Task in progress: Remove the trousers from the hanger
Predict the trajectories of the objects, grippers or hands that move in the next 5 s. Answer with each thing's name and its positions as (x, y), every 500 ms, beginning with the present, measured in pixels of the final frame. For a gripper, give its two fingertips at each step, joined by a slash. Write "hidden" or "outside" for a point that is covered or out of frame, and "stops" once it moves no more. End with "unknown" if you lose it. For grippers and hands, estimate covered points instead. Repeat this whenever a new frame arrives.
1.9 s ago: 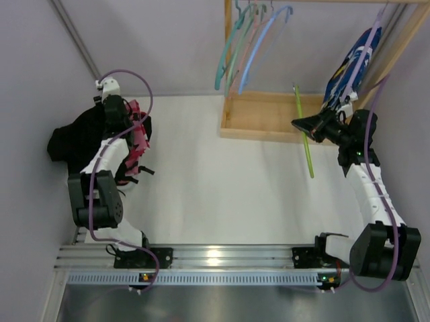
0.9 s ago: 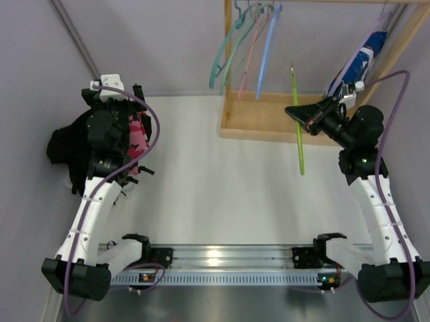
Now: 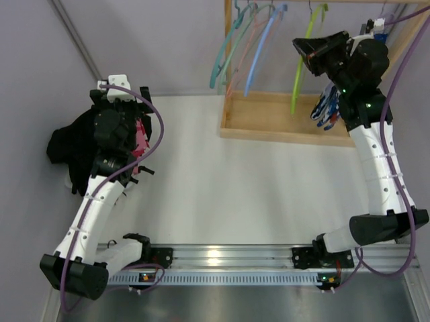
lime green hanger: (306, 54) (297, 47) (282, 46) (271, 46) (277, 42) stops
lilac hanger: (359, 59) (360, 59) (360, 59) (360, 59) (358, 59) (356, 59) (354, 60) (350, 55) (349, 49) (344, 60) (325, 90)
blue patterned trousers: (348, 82) (348, 81) (349, 80) (351, 80) (347, 82) (347, 81) (345, 82) (341, 87) (343, 77) (339, 81) (315, 106)
robot's left gripper: (112, 89)/(143, 88) (113, 92)/(144, 91) (113, 93)/(144, 92) (115, 88)/(146, 89) (117, 88)/(148, 89) (121, 85)/(152, 87) (123, 85)/(154, 88) (122, 85)/(153, 88) (124, 87)/(155, 90) (145, 96)/(173, 107) (195, 121)/(213, 142)
robot's right gripper: (295, 41)/(295, 41) (288, 32)/(288, 32) (272, 32)/(272, 33) (271, 32)/(277, 45) (287, 42)/(297, 57) (362, 62)/(367, 79) (364, 45)/(362, 63) (349, 30)/(348, 33) (348, 23)/(348, 23) (344, 36)/(344, 36) (320, 72)/(320, 72)

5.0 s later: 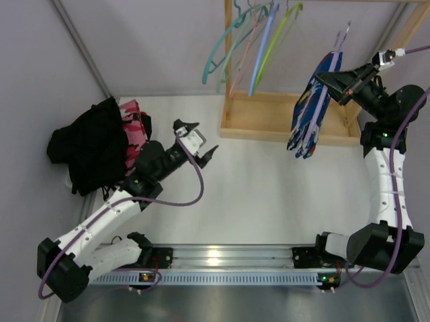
lilac hanger: (323, 93) (313, 97) (312, 99) (312, 99) (312, 98) (312, 97) (312, 96) (306, 109) (303, 117) (303, 122) (305, 128)
blue patterned trousers: (312, 109) (293, 114) (297, 118) (299, 118) (293, 116) (295, 115) (294, 113) (284, 121) (283, 119) (291, 109) (292, 103)
robot's left gripper: (200, 124)/(217, 145) (254, 150)/(269, 172) (271, 128)/(291, 148) (282, 120)/(303, 134) (274, 119)/(294, 131) (277, 114)/(295, 126) (288, 120)/(289, 120) (281, 111)/(282, 111) (289, 98)/(290, 99) (293, 80)/(294, 80) (287, 59)/(288, 60)
robot's right gripper: (318, 73)/(318, 73) (303, 87)/(303, 87) (302, 88)/(302, 88) (302, 88)/(302, 88) (303, 87)/(303, 87) (303, 86)/(303, 86) (303, 85)/(303, 85) (298, 99)/(298, 99) (295, 108)/(295, 108) (294, 114)/(294, 114) (300, 120)/(300, 120)

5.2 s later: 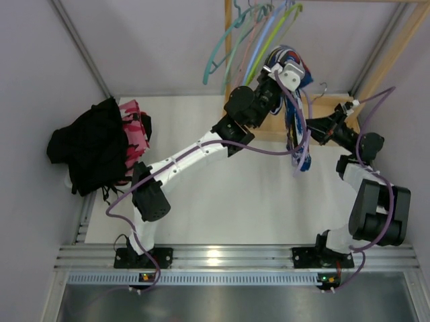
lilac hanger: (306, 130) (307, 137) (308, 137) (310, 135) (310, 134) (306, 130) (303, 128) (303, 126) (306, 123) (311, 121) (315, 109)
blue patterned trousers: (293, 101) (279, 57) (249, 99) (218, 145) (152, 125) (79, 156) (54, 163) (73, 150) (92, 143) (99, 148) (99, 149)
robot's left gripper: (287, 52)/(288, 53) (263, 7)/(264, 7) (249, 75)/(251, 76) (206, 103)/(207, 104) (122, 82)/(123, 82) (4, 104)/(6, 103) outside (38, 108)/(40, 107) (89, 95)/(90, 95) (87, 101)/(104, 99) (85, 85)/(116, 85)
robot's right gripper: (302, 121)/(302, 121) (301, 128)/(301, 128) (301, 129)/(301, 129) (302, 126)/(302, 126) (301, 126)/(301, 126) (296, 120)/(296, 120) (294, 119)/(294, 119) (293, 120)/(293, 120) (296, 116)/(296, 116) (301, 115)/(301, 115) (306, 110)/(306, 110)

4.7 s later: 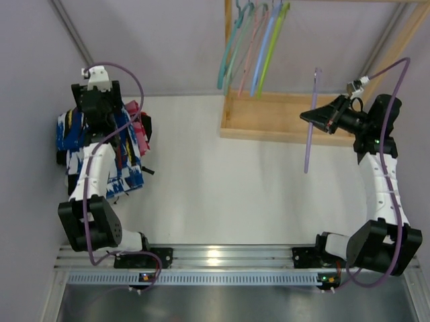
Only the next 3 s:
lilac hanger: (312, 121) (318, 99) (313, 50) (302, 42) (289, 43) (283, 46) (292, 47)
robot's left gripper: (84, 94)/(110, 92) (93, 82)/(126, 85) (111, 87)/(142, 92) (113, 96)/(143, 99) (116, 98)/(145, 101) (134, 100)/(160, 104) (158, 92)/(181, 97)
robot's right gripper: (302, 114)/(302, 115) (306, 94)/(306, 94) (302, 39)/(302, 39) (296, 30)/(296, 30) (277, 36)/(277, 36) (288, 35)/(290, 51) (318, 65)/(327, 77)

